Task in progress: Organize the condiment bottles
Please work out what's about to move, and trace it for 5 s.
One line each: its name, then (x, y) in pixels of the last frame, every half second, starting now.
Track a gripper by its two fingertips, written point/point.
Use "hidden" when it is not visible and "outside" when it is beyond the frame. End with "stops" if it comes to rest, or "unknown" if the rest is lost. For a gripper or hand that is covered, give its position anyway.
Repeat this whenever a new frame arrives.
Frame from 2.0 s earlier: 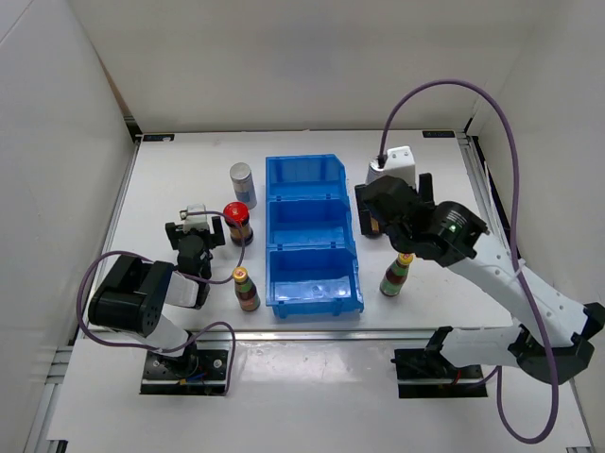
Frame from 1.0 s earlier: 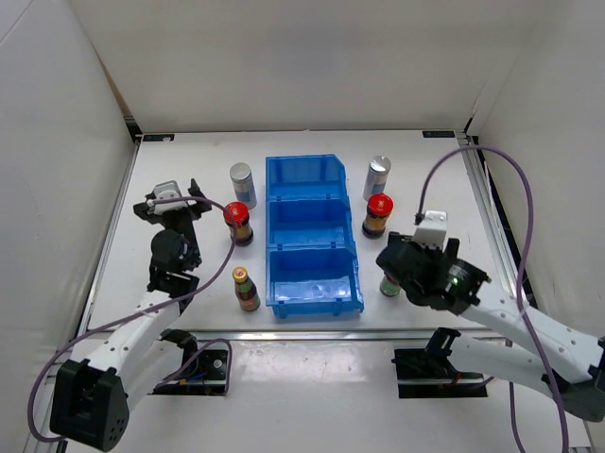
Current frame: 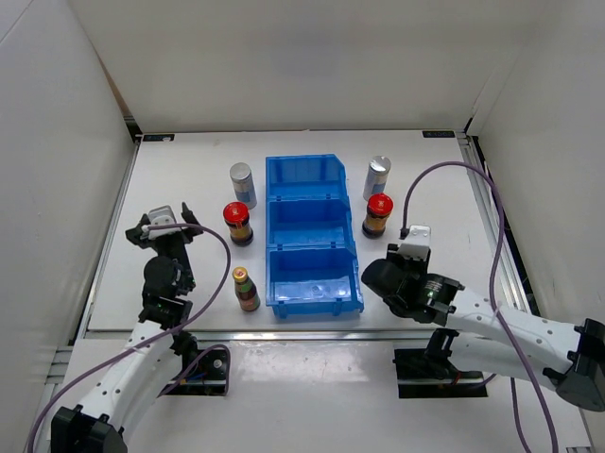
robot's left gripper: (146, 213)/(182, 202) (153, 212)/(190, 205) (165, 211)/(201, 209) (166, 212)/(202, 210) (165, 212)/(202, 211) (166, 212)/(202, 211) (167, 213)/(204, 212) (162, 214)/(197, 205) (188, 222)/(221, 223) (224, 229)/(251, 241) (237, 244)/(259, 251)
robot's right gripper: (397, 258)/(414, 260) (354, 242)/(373, 241) (331, 260)/(347, 263) (341, 254)/(357, 258) (325, 243)/(359, 253) (302, 195)/(342, 209) (364, 116)/(410, 117) (394, 97)/(435, 98) (388, 155)/(427, 156) (377, 168)/(414, 169) (374, 175)/(410, 176)

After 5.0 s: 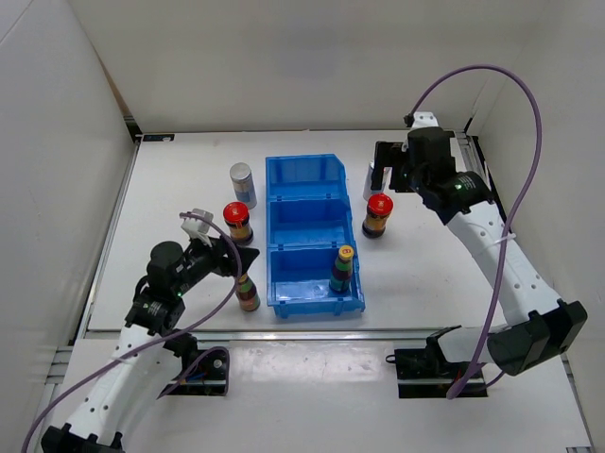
yellow-capped sauce bottle: (246, 290) (246, 290) (246, 290) (251, 296) (251, 290) (251, 241) (273, 248) (286, 270) (289, 268) stops
robot's left gripper: (236, 242)/(258, 250) (243, 253)/(264, 261) (243, 261)/(263, 266) (252, 265)/(264, 268) (249, 258)/(259, 261) (250, 206)/(261, 212) (295, 219)/(304, 227) (296, 245)/(305, 253) (291, 217)/(317, 239) (215, 187)/(252, 197) (180, 229)/(216, 233)
robot's right gripper: (374, 175)/(410, 175) (375, 177)/(411, 177) (386, 178)/(422, 180) (392, 179)/(428, 180) (392, 181)/(428, 183) (395, 178)/(431, 181) (406, 182)/(442, 188) (406, 183)/(441, 189) (396, 187)/(430, 193) (372, 205)/(404, 210) (367, 214)/(398, 218)

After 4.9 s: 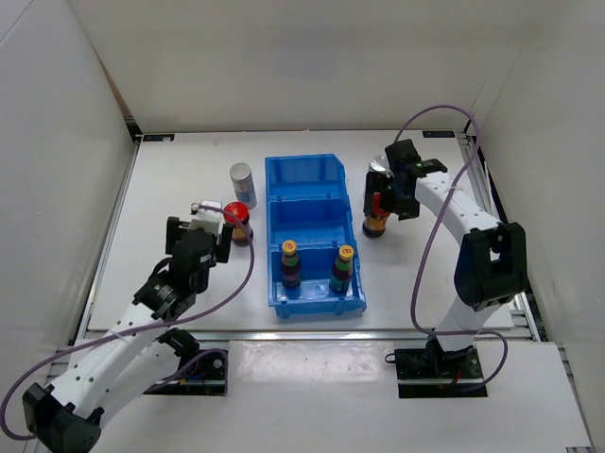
red-lidded jar: (377, 215) (377, 214) (347, 190) (337, 205) (334, 218) stops
red-lidded jar: (238, 224) (238, 224) (238, 224) (238, 224) (238, 224) (238, 224) (238, 224) (238, 224) (235, 223) (252, 194) (285, 208)
robot's left gripper: (182, 230)/(218, 235) (181, 226)/(217, 229) (182, 228)/(217, 230) (178, 228)/(214, 229) (187, 227)/(222, 230) (208, 208)/(241, 213) (218, 207)/(249, 211) (223, 208)/(250, 211) (224, 209)/(248, 213) (232, 161)/(259, 168) (275, 198)/(297, 209)
robot's right gripper: (367, 214)/(399, 218) (367, 209)/(391, 211) (339, 185)/(365, 180) (328, 204)/(352, 200) (324, 221)/(347, 217) (325, 193)/(359, 188) (339, 194)/(374, 190) (346, 194)/(382, 189) (351, 198)/(387, 192) (355, 204)/(391, 198) (358, 210)/(394, 203)

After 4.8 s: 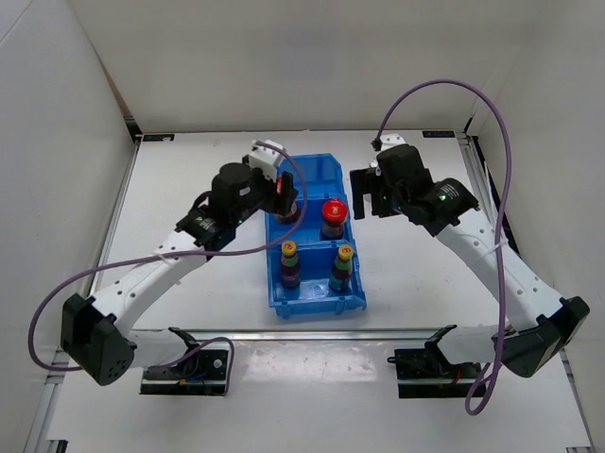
red-lidded jar: (285, 201) (285, 220) (285, 230) stops
silver-lidded white shaker: (376, 178) (376, 178) (376, 178) (376, 178) (378, 178) (378, 172) (362, 163) (329, 164) (326, 175) stops
robot's left gripper: (271, 178)/(295, 189) (276, 210)/(298, 220) (274, 185)/(303, 198) (205, 205)/(241, 213) (194, 224)/(228, 229) (192, 224)/(227, 228) (193, 223)/(228, 228) (192, 223)/(227, 227) (192, 222)/(227, 226) (196, 214)/(230, 216) (230, 165)/(260, 167)
robot's right gripper: (355, 206)/(391, 200) (362, 210)/(399, 204) (368, 207)/(405, 202) (373, 172)/(406, 172) (372, 175)/(400, 176) (373, 173)/(392, 173) (349, 152)/(368, 149) (321, 163)/(338, 158) (317, 176)/(340, 170) (339, 141)/(370, 135) (367, 196)/(398, 189)

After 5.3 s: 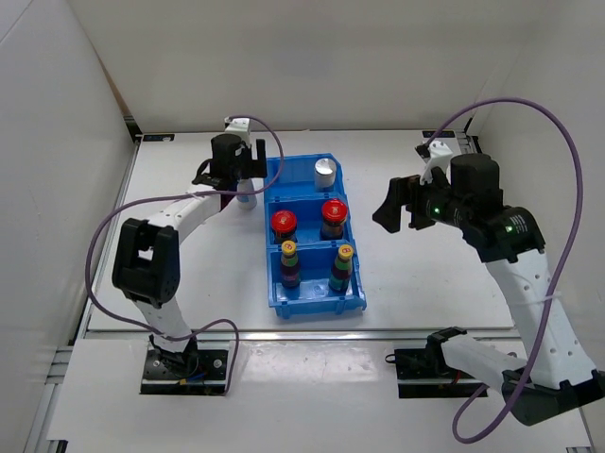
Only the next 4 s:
silver-lidded white shaker: (243, 185) (246, 185) (243, 177) (257, 173) (273, 177) (285, 179) stops
robot's left gripper: (233, 161)/(262, 162) (233, 169)/(260, 171) (231, 164)/(252, 165) (258, 114)/(280, 118) (275, 156)/(295, 161) (271, 154)/(299, 160) (208, 165)/(244, 170) (180, 230)/(216, 235) (168, 237)/(204, 235)
robot's right gripper: (374, 215)/(405, 207) (372, 225)/(402, 218) (372, 226)/(402, 219) (370, 226)/(400, 219) (372, 227)/(403, 220) (376, 233)/(408, 230) (374, 230)/(407, 231) (369, 222)/(401, 223) (379, 217)/(412, 220)

